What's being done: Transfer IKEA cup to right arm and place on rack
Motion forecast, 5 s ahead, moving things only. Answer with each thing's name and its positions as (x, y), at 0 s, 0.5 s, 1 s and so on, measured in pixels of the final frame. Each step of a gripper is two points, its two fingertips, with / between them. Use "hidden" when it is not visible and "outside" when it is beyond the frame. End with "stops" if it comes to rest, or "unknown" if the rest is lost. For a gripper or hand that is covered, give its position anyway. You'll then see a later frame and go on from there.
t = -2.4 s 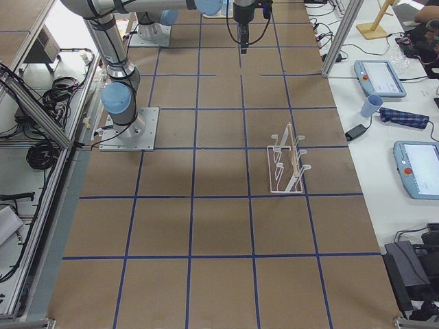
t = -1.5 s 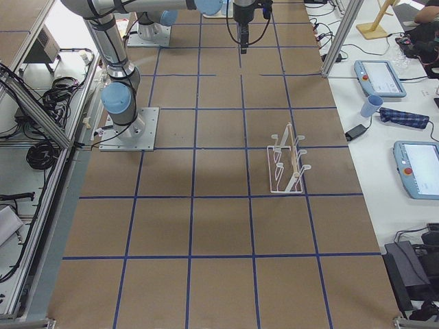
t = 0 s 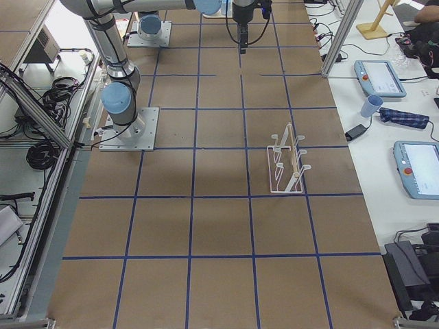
robot's left gripper: (240, 1)/(240, 1) (236, 8)/(236, 7) (235, 11)/(235, 10) (237, 6)/(237, 5) (238, 6)/(238, 5) (234, 9)/(235, 8) (233, 10)/(233, 10) (234, 9)/(234, 8) (234, 12)/(235, 11) stops
robot's right gripper: (242, 39)/(243, 53) (242, 38)/(243, 53) (239, 35)/(240, 50) (240, 30)/(237, 49) (243, 25)/(234, 46) (246, 19)/(233, 41) (240, 12)/(224, 31) (232, 6)/(212, 19) (235, 9)/(213, 17) (248, 12)/(226, 19) (249, 5)/(228, 12)

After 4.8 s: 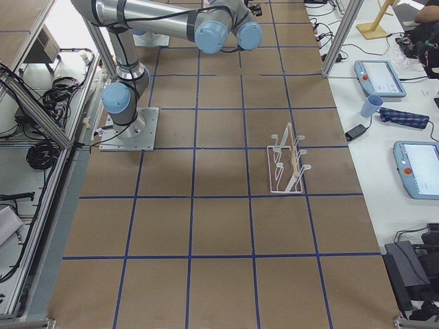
robot's left gripper: (235, 13)/(235, 12) (234, 13)/(235, 12) (234, 13)/(235, 12) (234, 13)/(235, 12) (235, 13)/(235, 12) (235, 14)/(235, 13) (235, 14)/(235, 13) (233, 21)/(236, 3) (234, 17)/outside (238, 11)/outside (237, 5)/outside
robot's right gripper: (250, 8)/(229, 15) (244, 4)/(224, 12) (243, 3)/(223, 11) (244, 3)/(225, 11) (242, 4)/(228, 10) (243, 4)/(228, 10) (243, 4)/(229, 10) (244, 5)/(230, 11) (248, 10)/(234, 17) (249, 29)/(236, 39) (243, 46)/(234, 58)

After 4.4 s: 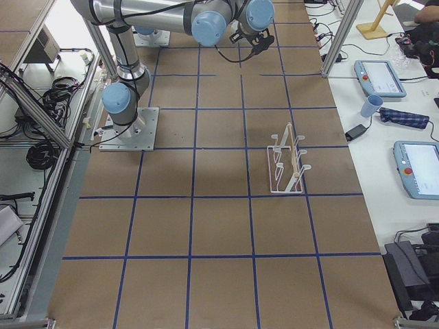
pale grey IKEA cup: hidden hidden hidden (247, 92) (261, 106) (270, 119) (273, 127) (273, 133) (273, 139) stops
robot's left gripper: (238, 12)/outside (236, 6)/outside outside outside stops
robot's right gripper: (249, 26)/(236, 36) (244, 44)/(234, 56) (243, 64)/(237, 76) (249, 82)/(246, 93) (262, 98)/(262, 109) (271, 110)/(273, 121) (275, 120)/(277, 132) (275, 126)/(276, 138) (275, 129)/(276, 142) (271, 120)/(273, 137) (254, 96)/(255, 113)

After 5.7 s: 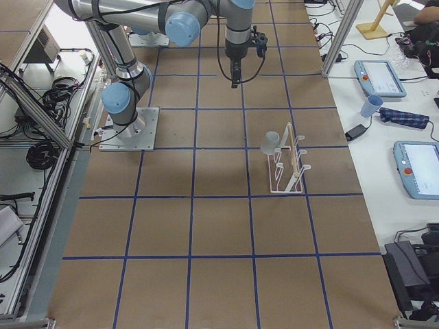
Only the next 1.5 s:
robot's right gripper: (233, 70)/(234, 87) (229, 44)/(232, 59) (228, 38)/(230, 52) (230, 38)/(233, 52)

